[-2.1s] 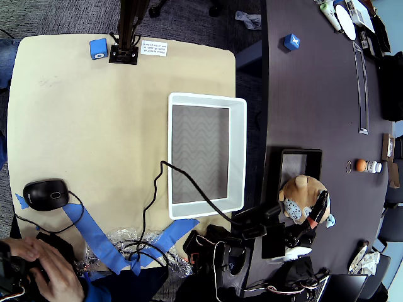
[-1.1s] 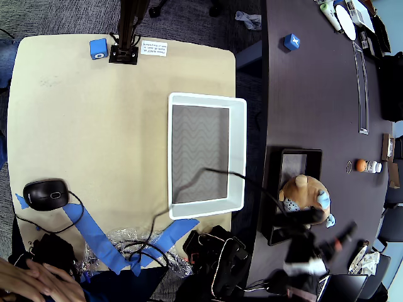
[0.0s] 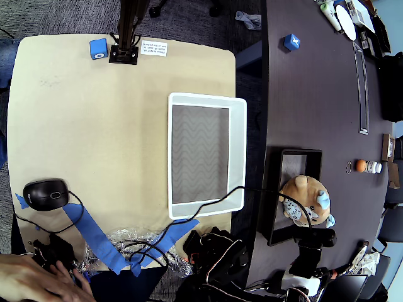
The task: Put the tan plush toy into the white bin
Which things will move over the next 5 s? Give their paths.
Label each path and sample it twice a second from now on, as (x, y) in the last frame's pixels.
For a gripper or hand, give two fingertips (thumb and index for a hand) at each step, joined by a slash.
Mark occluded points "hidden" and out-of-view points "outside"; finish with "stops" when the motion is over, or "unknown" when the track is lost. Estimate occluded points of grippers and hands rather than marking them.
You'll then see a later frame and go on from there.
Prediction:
tan plush toy: (305, 201) (305, 201) (305, 201) (305, 201) (305, 201) (303, 202) (301, 204) (304, 203) (309, 201) (333, 200) (312, 183)
black robot gripper: (340, 266)/(356, 262) (297, 240)/(341, 240) (309, 231)/(349, 228) (305, 212)/(343, 201) (303, 209)/(338, 200) (300, 211)/(323, 200) (298, 213)/(314, 204) (302, 213)/(316, 203) (307, 211)/(321, 201) (329, 215)/(343, 210) (318, 206)/(332, 203)
human hand on the left: (63, 299)/(89, 300) (69, 297)/(98, 299) (60, 287)/(115, 284) (60, 265)/(120, 247) (62, 261)/(118, 242) (61, 261)/(105, 241) (58, 259)/(90, 236) (50, 275)/(78, 262) (41, 296)/(66, 294) (24, 294)/(43, 290) (4, 277)/(10, 267)
human hand on the right: (63, 293)/(51, 266) (76, 289)/(62, 259) (94, 295)/(90, 264) (104, 298)/(110, 274) outside outside outside outside (66, 283)/(53, 245) (40, 287)/(25, 254) (11, 285)/(2, 239)

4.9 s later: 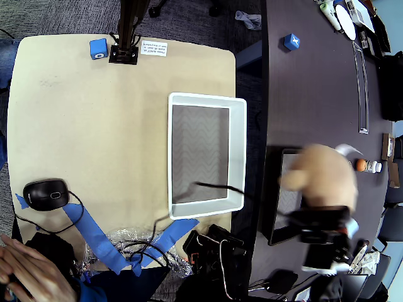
tan plush toy: (323, 185) (266, 175) (227, 173) (215, 170) (214, 165) (213, 160) (211, 155) stops
black robot gripper: (329, 208)/(343, 205) (275, 198)/(287, 193) (230, 189)/(242, 179) (218, 179)/(228, 169) (216, 174)/(226, 161) (213, 170)/(225, 153) (215, 168)/(234, 137) (229, 171)/(262, 132) (249, 187)/(293, 153) (265, 201)/(312, 180) (282, 216)/(331, 207)
human hand on the left: (5, 280)/(12, 270) (1, 264)/(4, 253) outside outside outside outside outside (1, 247)/(5, 233) (2, 264)/(9, 252) (5, 263)/(20, 258) (7, 262)/(31, 265)
human hand on the right: (13, 288)/(2, 238) (6, 275)/(3, 242) (2, 262)/(2, 233) (1, 249)/(3, 222) (0, 245)/(2, 219) (0, 242)/(1, 216) (0, 244)/(2, 218) (3, 259)/(6, 232) (9, 275)/(5, 243) (17, 278)/(13, 244) (25, 280)/(21, 246)

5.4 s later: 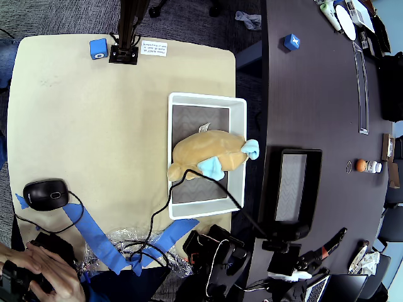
black robot gripper: (295, 228)/(346, 228) (293, 225)/(344, 224) (292, 213)/(342, 210) stops
human hand on the left: (9, 261)/(40, 270) (8, 259)/(38, 271) (6, 257)/(39, 267) (5, 252)/(30, 254) (5, 251)/(29, 254) (5, 250)/(29, 254) (5, 250)/(29, 254) (5, 249)/(29, 254) outside outside outside

